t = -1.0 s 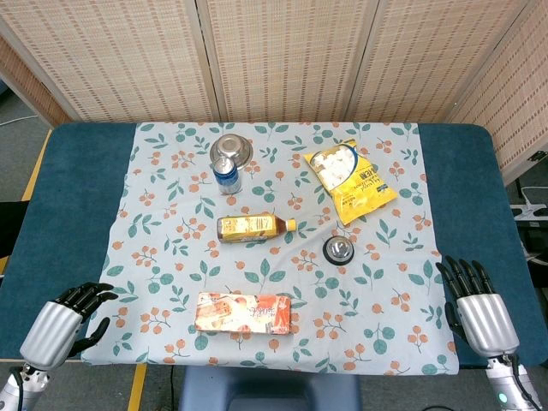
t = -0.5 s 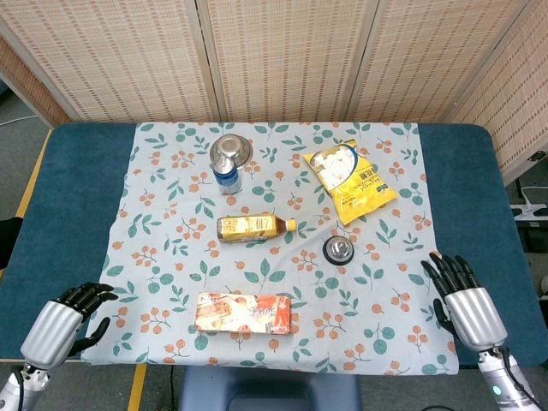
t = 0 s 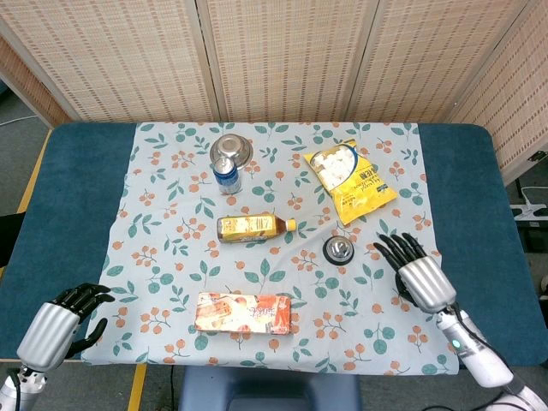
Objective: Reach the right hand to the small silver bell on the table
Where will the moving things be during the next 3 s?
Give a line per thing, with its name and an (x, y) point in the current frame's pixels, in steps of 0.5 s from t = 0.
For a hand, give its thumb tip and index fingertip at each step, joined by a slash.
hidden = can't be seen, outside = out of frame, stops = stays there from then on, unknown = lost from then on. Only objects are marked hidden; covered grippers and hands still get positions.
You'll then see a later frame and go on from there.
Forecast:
right robot hand: (397, 274)/(374, 244) (355, 259)/(331, 231) (342, 263)/(321, 238) (349, 261)/(328, 234) (345, 259)/(323, 232) (331, 261)/(310, 236) (345, 261)/(322, 233)

